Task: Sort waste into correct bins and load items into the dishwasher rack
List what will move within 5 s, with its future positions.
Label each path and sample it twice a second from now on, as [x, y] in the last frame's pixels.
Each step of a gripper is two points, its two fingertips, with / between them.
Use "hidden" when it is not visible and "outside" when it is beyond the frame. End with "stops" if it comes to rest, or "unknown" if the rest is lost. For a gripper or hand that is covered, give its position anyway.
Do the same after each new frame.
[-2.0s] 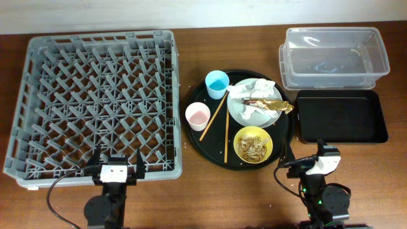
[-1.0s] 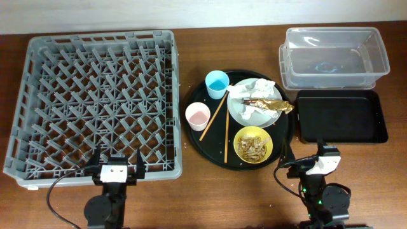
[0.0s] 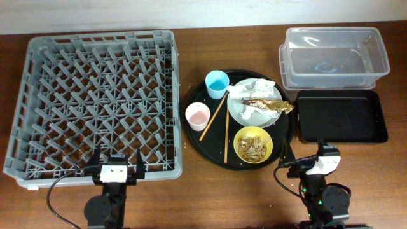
crumpled white napkin: [254, 97] [254, 97] [254, 97] [254, 97] [254, 97] [254, 97] [277, 83] [307, 65] [314, 59] stops
gold snack wrapper: [268, 105] [268, 105] [268, 105] [268, 105] [268, 105] [268, 105] [293, 89] [323, 70] [331, 79] stops
yellow bowl: [253, 144] [253, 144] [253, 144] [253, 144] [253, 144] [253, 144] [253, 144] [253, 144] [253, 144] [255, 142] [277, 127]
tan food scraps: [252, 148] [252, 148] [252, 148] [252, 148] [252, 148] [252, 148] [252, 148] [252, 148] [252, 148] [254, 146] [277, 133]
robot's left gripper: [102, 146]/[138, 147] [99, 143]/[136, 144] [86, 137]/[128, 136] [66, 133]/[115, 131] [104, 101]/[140, 110] [116, 99]/[147, 107] stops
robot's right gripper: [286, 138]/[318, 138] [289, 134]/[322, 133] [296, 130]/[332, 128] [294, 101]/[333, 95] [250, 100]/[275, 99] [259, 85]/[283, 98] [257, 102]/[257, 102] [334, 39]/[337, 41] [259, 74]/[293, 79] [233, 148]/[240, 147] [263, 108]/[264, 108]

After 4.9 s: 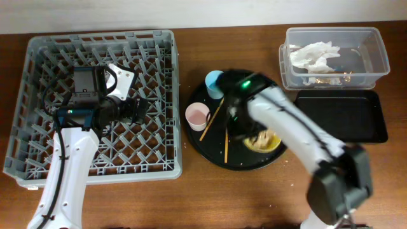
yellow bowl: [261, 134] [341, 100] [337, 100] [340, 99] [343, 100] [317, 113] [284, 129] [257, 142] stops
tan food scraps: [261, 137] [343, 117] [340, 125] [336, 127] stops
pink cup: [198, 116] [198, 116] [198, 116] [198, 116] [198, 116] [198, 116] [198, 116] [200, 113] [212, 99] [200, 78] [183, 82]
robot's left gripper: [116, 99]/[147, 107] [116, 99]/[147, 107] [116, 99]/[147, 107] [116, 99]/[147, 107] [116, 99]/[147, 107] [116, 99]/[147, 107] [116, 99]/[147, 107] [131, 89]/[161, 95] [130, 85]/[160, 90] [186, 86]/[185, 87] [186, 86]/[183, 87]
robot's right gripper: [244, 136]/[244, 136] [343, 88]/[343, 88] [330, 101]/[330, 101] [343, 95]/[343, 95] [355, 93]/[355, 93] [270, 119]/[270, 119] [241, 148]/[241, 148] [216, 96]/[237, 95] [213, 117]/[213, 117] [220, 67]/[221, 67] [190, 84]/[190, 84]

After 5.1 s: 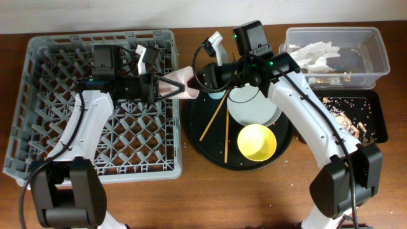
pink cup: [179, 84] [162, 76] [152, 99] [157, 137] [158, 139] stops
light blue cup: [217, 84] [217, 84] [217, 84] [212, 81] [200, 73] [188, 66] [178, 66] [165, 86] [158, 103] [158, 106] hidden
robot's left gripper: [186, 85]/[184, 87] [167, 75]/[165, 77] [143, 119]/[164, 118] [141, 133]/[172, 133] [141, 94]/[173, 95] [173, 69]/[175, 72] [175, 69]/[176, 73] [138, 81]/[157, 81] [147, 106]/[167, 108] [166, 82]/[196, 87] [181, 83]/[211, 82]
robot's right gripper: [189, 85]/[190, 85] [207, 71]/[219, 74] [238, 75]/[261, 82] [234, 77]/[257, 83] [227, 88]/[227, 88] [194, 69]/[194, 69] [181, 66]/[181, 66] [225, 72]/[249, 75] [230, 77]/[255, 81] [253, 89]/[273, 91] [248, 93]/[266, 95]

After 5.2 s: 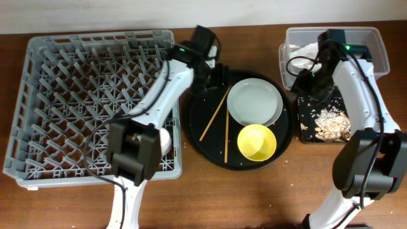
yellow bowl: [257, 142] [256, 144] [256, 145] [229, 146] [229, 146] [229, 146] [229, 146] [230, 141] [218, 107] [151, 47] [154, 55]
pale grey plate: [255, 103] [259, 105] [263, 107] [225, 59] [125, 43] [130, 54] [140, 56] [144, 56] [142, 56] [133, 56] [128, 56]
wooden chopstick: [227, 130] [227, 129] [226, 129] [219, 122] stops
robot's left gripper: [209, 87]/[230, 82] [228, 113]/[243, 111] [234, 110]/[241, 111] [224, 66]/[224, 66] [76, 32]/[76, 32] [109, 46]/[124, 48] [197, 90]/[218, 97] [214, 139]/[227, 147] [197, 80]/[197, 80] [131, 43]/[131, 43] [139, 47]/[139, 47]

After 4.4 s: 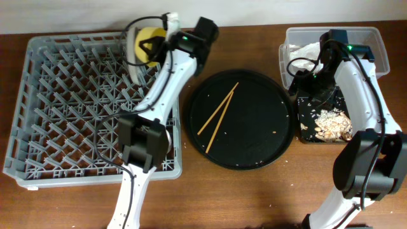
yellow bowl: [150, 46] [154, 53] [157, 61] stops
wooden chopstick: [218, 109] [218, 109] [218, 109] [218, 109] [218, 109] [182, 102] [121, 91] [136, 106] stops
wooden chopstick: [219, 122] [219, 122] [219, 122] [219, 122] [219, 122] [222, 123] [227, 125] [228, 125] stops
robot's left gripper: [142, 45]/[142, 45] [137, 48]/[137, 48] [151, 59]/[171, 66] [174, 51]/[211, 66] [206, 108]/[220, 119] [212, 116]/[212, 116] [122, 97]/[122, 97] [120, 112]/[138, 112] [214, 108]/[227, 121] [225, 120]/[234, 134] [228, 126]/[231, 133]

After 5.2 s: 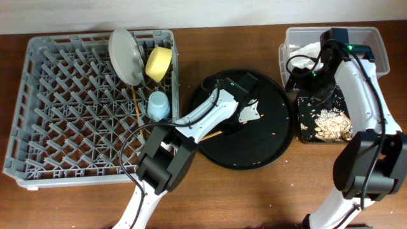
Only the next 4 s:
wooden chopstick: [231, 128] [166, 62] [136, 112] stops
robot's left gripper: [228, 131]/[228, 131] [170, 63]/[170, 63] [126, 101]/[142, 101] [126, 67]/[164, 71] [128, 68]/[165, 72] [129, 68]/[166, 72] [108, 71]/[148, 73] [101, 149]/[136, 146] [100, 148]/[135, 146]
robot's right gripper: [287, 90]/[315, 104] [287, 90]/[315, 104] [287, 90]/[315, 104] [287, 90]/[315, 104] [285, 88]/[322, 88] [276, 142]/[308, 137] stops

